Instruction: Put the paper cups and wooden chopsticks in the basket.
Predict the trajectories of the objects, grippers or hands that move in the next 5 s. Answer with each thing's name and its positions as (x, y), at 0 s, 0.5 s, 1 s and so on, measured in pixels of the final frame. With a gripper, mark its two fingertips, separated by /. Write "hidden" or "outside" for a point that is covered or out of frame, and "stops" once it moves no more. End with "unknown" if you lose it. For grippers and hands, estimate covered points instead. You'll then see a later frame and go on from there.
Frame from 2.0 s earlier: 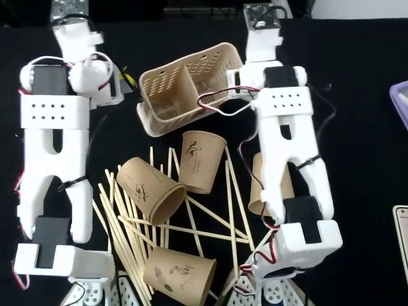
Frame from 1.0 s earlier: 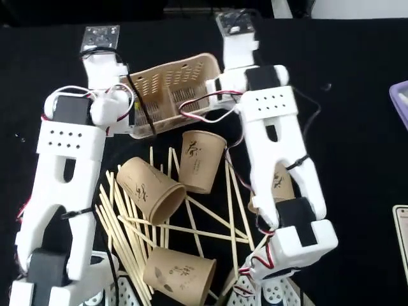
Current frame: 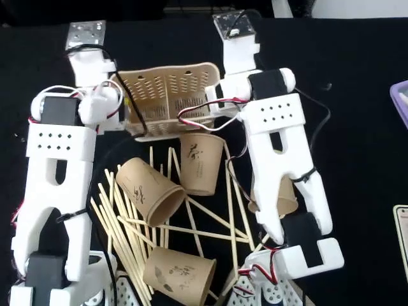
beige plastic basket: (167, 103) (171, 92) (168, 106) (168, 111) stops
brown paper cup: (273, 183) (273, 183) (273, 183) (273, 183) (273, 183) (273, 183) (271, 183) (271, 183) (272, 182) (264, 188) (277, 203)
brown paper cup: (200, 163) (205, 171) (207, 174) (209, 177) stops
left gripper: (127, 105)/(121, 110) (121, 76)/(115, 82) (121, 79)/(115, 84) (125, 85)/(119, 90) (122, 79)/(118, 86) (119, 73)/(117, 83) (97, 128)/(97, 138) (102, 165)/(102, 173) (105, 172)/(105, 180) stops
right gripper: (212, 94)/(219, 94) (214, 71)/(221, 70) (210, 82)/(218, 80) (208, 86)/(220, 85) (211, 81)/(226, 78) (214, 76)/(233, 71) (250, 130)/(274, 119) (284, 194)/(319, 174) (285, 212)/(330, 184) (273, 216)/(303, 196) (284, 214)/(301, 194)

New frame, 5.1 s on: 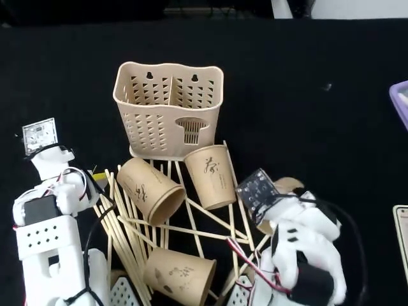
brown paper cup: (280, 207) (281, 178) (279, 99) (202, 71) (195, 60) (194, 72) (185, 84) (196, 85) (198, 86) (199, 83) (194, 94)
right gripper: (287, 214)/(302, 193) (298, 188)/(306, 184) (303, 102)/(312, 99) (228, 62)/(238, 60) (218, 60)/(227, 57) (215, 69)/(224, 66) (208, 75)/(223, 71) (209, 71)/(231, 66) (200, 76)/(228, 69) (206, 69)/(229, 65) (215, 87)/(236, 82)

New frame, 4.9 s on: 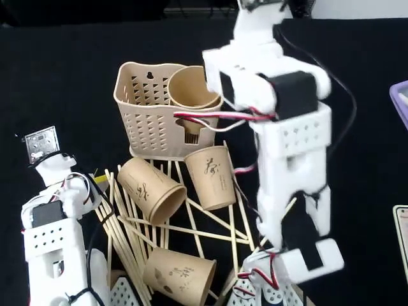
brown paper cup: (210, 177) (210, 177) (210, 177) (203, 180) (206, 178) (223, 166) (229, 160) (233, 156) (235, 154) (237, 152) (242, 148)
wooden chopstick: (239, 196) (239, 196) (239, 196) (239, 196) (241, 196) (258, 193) (282, 199) (307, 207) stops
wooden chopstick: (231, 219) (231, 219) (231, 219) (230, 219) (231, 219) (247, 205) (254, 199) (259, 195) stops
right gripper: (212, 75)/(233, 70) (227, 136)/(248, 130) (224, 188)/(247, 178) (205, 182)/(231, 175) (206, 186)/(228, 177) (228, 186)/(249, 173) (225, 171)/(250, 165) (215, 152)/(245, 156) (223, 155)/(250, 156) (231, 158)/(255, 156) (246, 163)/(266, 158)

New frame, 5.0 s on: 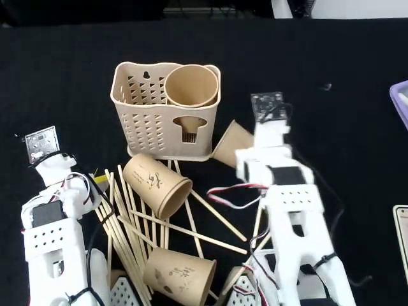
brown paper cup: (242, 148) (239, 150) (239, 150) (239, 150) (239, 150) (248, 154) (255, 158) (261, 163) (251, 151) (251, 127) (207, 78)
wooden chopstick: (261, 194) (261, 194) (261, 194) (261, 194) (261, 194) (268, 195) (273, 196) stops
right gripper: (246, 163)/(266, 158) (254, 151)/(274, 148) (231, 141)/(249, 137) (230, 136)/(247, 128) (227, 137)/(238, 125) (233, 141)/(241, 132) (253, 139)/(261, 135) (272, 140)/(280, 137) (269, 137)/(277, 134) (280, 118)/(289, 116) (235, 69)/(244, 67)

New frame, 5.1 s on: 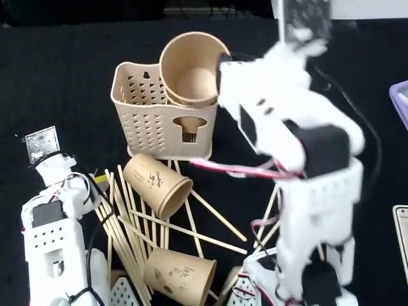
brown paper cup: (195, 68) (185, 64) (189, 82) (191, 89) stops
brown paper cup: (157, 185) (157, 185) (157, 185) (157, 185) (156, 184) (143, 189) (161, 200) (179, 211) (190, 204) (193, 165) (186, 93)
wooden chopstick: (189, 232) (189, 232) (189, 232) (189, 232) (189, 232) (189, 231) (189, 228) (189, 225) stops
right gripper: (222, 59)/(231, 56) (206, 54)/(215, 52) (203, 94)/(221, 85) (182, 194)/(199, 180) (173, 203)/(182, 178) (163, 196)/(169, 181) (174, 199)/(180, 187) (186, 202)/(192, 193) (197, 193)/(203, 185) (208, 150)/(216, 144) (204, 75)/(215, 69)

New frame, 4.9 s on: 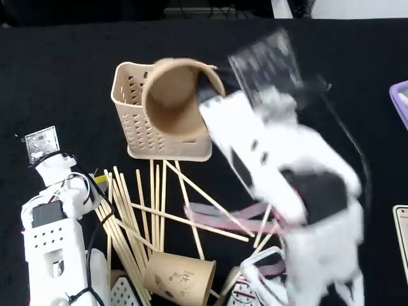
brown paper cup: (183, 98) (201, 67) (195, 77) (191, 82) stops
brown paper cup with leaf print: (180, 279) (180, 279) (180, 279) (180, 279) (180, 279) (180, 279) (180, 279) (180, 279) (180, 279) (181, 268) (191, 268)
left gripper: (106, 177)/(107, 184) (106, 177)/(107, 184) (106, 177)/(107, 184) (106, 177)/(107, 184) (106, 177)/(107, 184) (106, 177)/(106, 184) (96, 176)/(97, 184) stops
right gripper: (202, 78)/(213, 71) (218, 62)/(226, 56) (215, 68)/(228, 60) (224, 93)/(238, 83) (236, 189)/(249, 177) (215, 247)/(223, 230) (205, 268)/(202, 241) (201, 271)/(195, 246) (200, 270)/(199, 258) (195, 259)/(193, 248) (205, 238)/(206, 224)

